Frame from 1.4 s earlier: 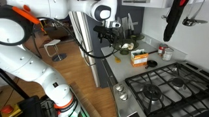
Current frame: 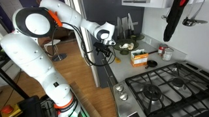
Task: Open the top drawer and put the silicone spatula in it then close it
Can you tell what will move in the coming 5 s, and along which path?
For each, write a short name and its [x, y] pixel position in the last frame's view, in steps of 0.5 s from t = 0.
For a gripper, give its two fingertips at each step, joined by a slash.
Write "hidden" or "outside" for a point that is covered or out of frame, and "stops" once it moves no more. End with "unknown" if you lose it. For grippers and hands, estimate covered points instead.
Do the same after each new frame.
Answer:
gripper: [105, 59]/[98, 55] [106, 63]/[100, 59] [106, 63]/[99, 59] [102, 66]/[97, 61] [104, 66]/[98, 63] [103, 66]/[97, 64] [105, 68]/[98, 66] [106, 68]/[99, 67] [105, 68]/[98, 67] [101, 69]/[94, 67] [100, 66]/[92, 64]

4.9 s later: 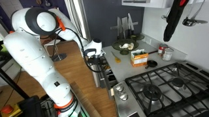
grey cutlery drawer: [108, 74] [107, 75] [106, 75] [106, 75] [105, 75] [104, 76] [102, 76] stops
gripper: [100, 67]/[92, 65] [102, 65]/[96, 62] [104, 68]/[99, 63] [103, 70]/[98, 65] [99, 72]/[95, 67] [96, 73]/[92, 68] [99, 70]/[94, 65] [104, 66]/[97, 63] [104, 65]/[97, 63] [109, 62]/[101, 61] [113, 61]/[105, 62]

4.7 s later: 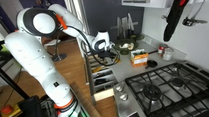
yellow silicone spatula: [116, 58] [116, 58] [116, 58] [116, 58] hidden hidden hidden hidden hidden hidden [99, 62]
gripper: [112, 61]/[104, 61] [113, 61]/[105, 61] [116, 57]/[108, 58] [117, 56]/[110, 56] [119, 57]/[112, 58] [118, 58]/[114, 58] [117, 58]/[115, 58] [115, 59]/[113, 59] [108, 61]/[107, 61] [104, 58]/[103, 58] [100, 61]/[98, 60]

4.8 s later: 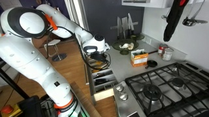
yellow silicone spatula: [99, 61] [99, 63] [99, 65] [100, 65] [100, 65] [103, 69] stops
gripper: [102, 59]/[100, 59] [98, 63]/[97, 62] [97, 66]/[96, 65] [101, 66]/[100, 65] [102, 64]/[101, 63] [104, 65]/[101, 61] [106, 66]/[102, 61] [106, 69]/[101, 65] [103, 64]/[96, 62] [96, 61]/[88, 59] [94, 62]/[86, 61]

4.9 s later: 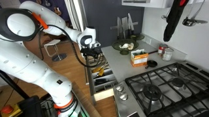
gripper: [95, 61]/[87, 60] [88, 67]/[80, 67] [89, 66]/[81, 68] [92, 66]/[85, 69] [94, 66]/[87, 69] [96, 65]/[89, 69] [99, 64]/[92, 68] [99, 65]/[93, 69] [98, 63]/[91, 67] [93, 66]/[86, 69] [93, 66]/[86, 69]

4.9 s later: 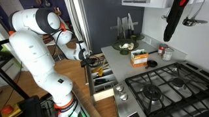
grey cutlery drawer: [101, 76] [102, 76] [104, 75] stops
yellow silicone spatula: [102, 69] [104, 69] [106, 68] [108, 68] stops
gripper: [93, 67]/[85, 69] [96, 66]/[89, 69] [99, 65]/[92, 68] [102, 64]/[95, 67] [104, 62]/[98, 65] [102, 62]/[96, 65] [98, 61]/[92, 62] [93, 66]/[87, 64] [92, 66]/[86, 63] [94, 66]/[89, 63] [95, 66]/[90, 62]

